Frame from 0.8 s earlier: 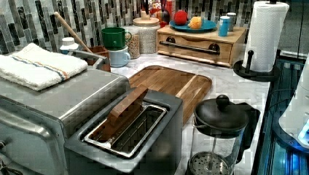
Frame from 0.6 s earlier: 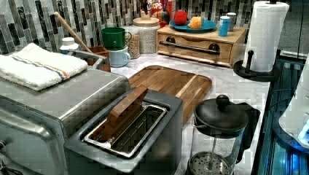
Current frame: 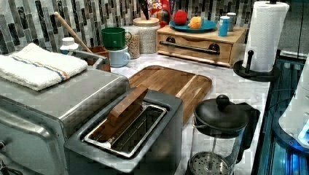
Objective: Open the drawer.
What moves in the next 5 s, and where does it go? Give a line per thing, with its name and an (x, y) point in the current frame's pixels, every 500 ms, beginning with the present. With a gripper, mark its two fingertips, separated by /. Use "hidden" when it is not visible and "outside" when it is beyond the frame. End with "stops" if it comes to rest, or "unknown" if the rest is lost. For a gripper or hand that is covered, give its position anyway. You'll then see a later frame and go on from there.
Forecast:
robot gripper: (148, 20)/(170, 15) (151, 25)/(169, 18) (163, 29)/(175, 21) (172, 34)/(182, 26) (173, 38)/(184, 29) (173, 43)/(184, 33) (174, 50)/(185, 42) (174, 54)/(185, 46) (174, 56)/(185, 47) (171, 56)/(184, 48) (164, 61)/(179, 52)

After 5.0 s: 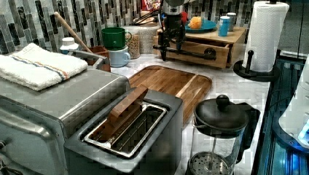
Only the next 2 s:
wooden drawer with black handle: (197, 47) (191, 53) (188, 56) stops
robot gripper: (164, 61)/(179, 52) (153, 70)/(168, 62) (146, 74)/(163, 67) stops

